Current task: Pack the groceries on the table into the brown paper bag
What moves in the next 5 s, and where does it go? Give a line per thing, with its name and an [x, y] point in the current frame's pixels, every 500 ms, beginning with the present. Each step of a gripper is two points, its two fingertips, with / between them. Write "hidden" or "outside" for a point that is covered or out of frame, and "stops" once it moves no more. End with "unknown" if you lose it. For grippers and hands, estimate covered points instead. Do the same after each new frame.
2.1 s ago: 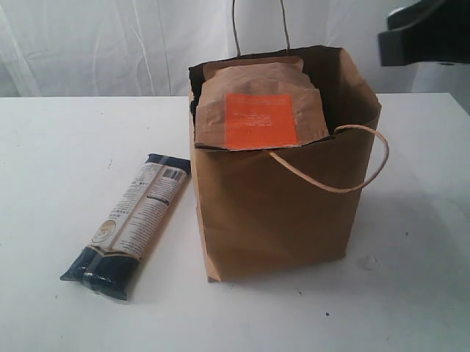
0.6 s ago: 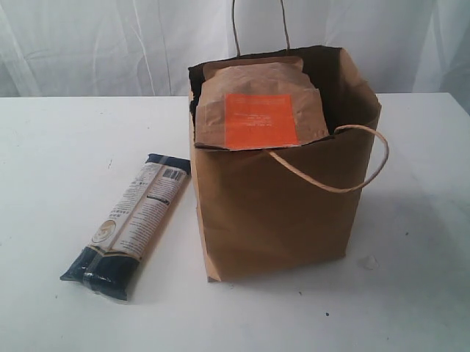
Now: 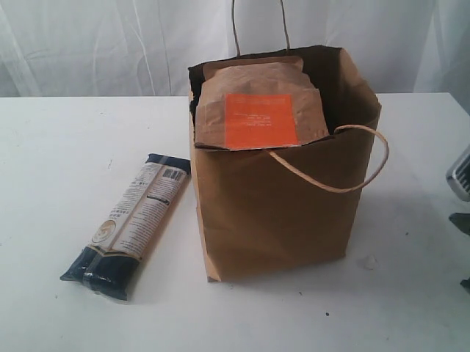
robot's right gripper: [457, 224]/outside [417, 255]/[446, 225] [404, 243]/[438, 229] [389, 262]/[417, 249] [383, 273]/[402, 253] [373, 278]/[395, 245] [356, 252]/[392, 237] [351, 269]/[384, 259] [375, 261]/[380, 260] [439, 150]/[444, 149] [363, 45]/[368, 44]

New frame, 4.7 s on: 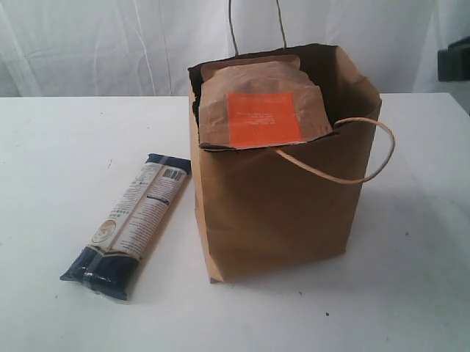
robot's right gripper: [453, 64]/[459, 63] [336, 79]/[341, 77] [320, 80]/[350, 71] outside outside [446, 70]/[446, 70] [413, 167]/[413, 167] [420, 236]/[420, 236] [455, 267]/[455, 267] [465, 286]/[465, 286] [465, 286]/[465, 286]

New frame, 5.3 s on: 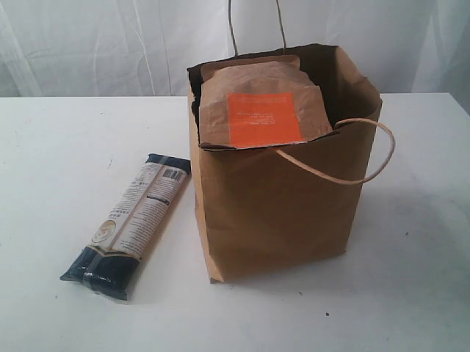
robot's left gripper: outside outside outside outside outside outside outside outside [59, 137]/[120, 133] [120, 132]/[171, 128] [144, 159]/[188, 159]

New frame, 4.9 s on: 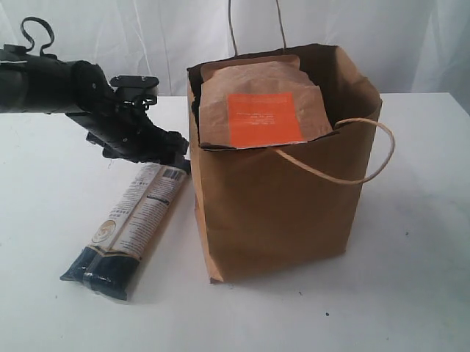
blue and clear spaghetti packet: [132, 224] [132, 224] [132, 224] [125, 227] [108, 211] [91, 153] [87, 110] hidden hidden hidden [316, 0]
robot's left gripper: [141, 158]/[186, 158] [155, 157]/[197, 160] [152, 166]/[193, 173] [160, 170]/[183, 174] [141, 144]/[158, 147] [94, 73]/[110, 75] outside outside stops

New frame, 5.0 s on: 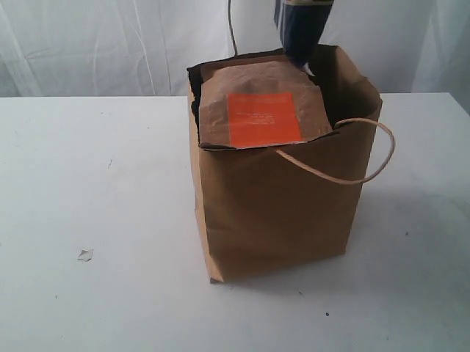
blue and clear spaghetti packet: [316, 0] [350, 0] [363, 7] [362, 18] [361, 29] [369, 33] [380, 36] [373, 39] [365, 62] [354, 83] [347, 92]
robot's left gripper: outside outside outside outside outside outside outside outside outside [374, 6]/[377, 11] [360, 19]/[362, 23]

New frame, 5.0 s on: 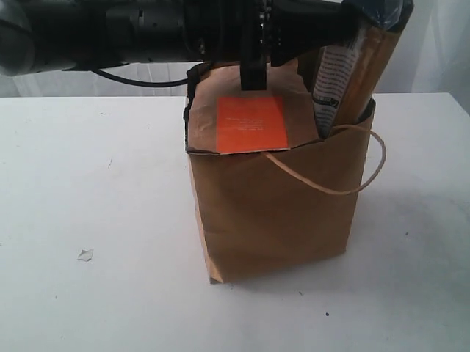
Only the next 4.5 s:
blue and clear spaghetti packet: [347, 92] [347, 95] [348, 93] [348, 93] [348, 93] [352, 98] [352, 104] [339, 103] [334, 102] [339, 102]
robot's left gripper: [360, 19]/[362, 23] [360, 20]/[362, 25] [355, 12]/[363, 26] [355, 12]/[363, 26] [355, 13]/[363, 25] [357, 5]/[364, 18] outside outside outside outside
robot's right gripper: outside outside outside outside outside [462, 38]/outside [366, 78]/[407, 95] [338, 77]/[378, 88] [328, 108]/[362, 115] [352, 108]/[354, 108]

